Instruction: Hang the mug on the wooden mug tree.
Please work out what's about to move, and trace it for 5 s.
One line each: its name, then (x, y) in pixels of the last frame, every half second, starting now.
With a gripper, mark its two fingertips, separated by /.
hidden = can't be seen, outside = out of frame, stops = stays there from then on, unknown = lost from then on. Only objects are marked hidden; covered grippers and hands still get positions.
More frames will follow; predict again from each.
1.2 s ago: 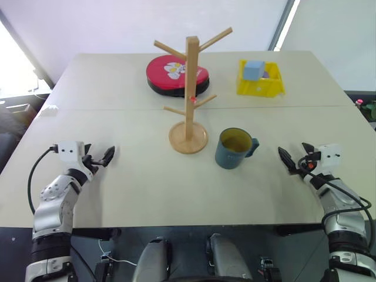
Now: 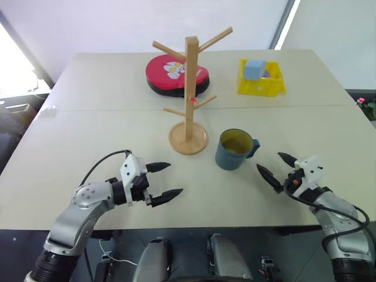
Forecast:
blue mug with yellow interior: (236, 149) (236, 149) (233, 149) (231, 149) (217, 156) (201, 142) (188, 125) (182, 120) (183, 121) (186, 120) (190, 120)
left gripper: (171, 164)/(183, 189) (176, 165)/(188, 190) (177, 165)/(189, 191) (177, 164)/(188, 190) (170, 159)/(183, 183) (162, 150)/(176, 172) (155, 137)/(170, 158) (147, 116)/(162, 137) (148, 114)/(162, 137) (140, 115)/(156, 135) (109, 128)/(130, 137)
right gripper: (257, 164)/(278, 153) (252, 157)/(274, 146) (245, 149)/(267, 138) (241, 145)/(252, 139) (228, 144)/(231, 140) (213, 125)/(215, 120) (200, 105)/(202, 100) (194, 100)/(197, 96) (193, 102)/(196, 97) (197, 110)/(205, 102) (236, 135)/(247, 126)

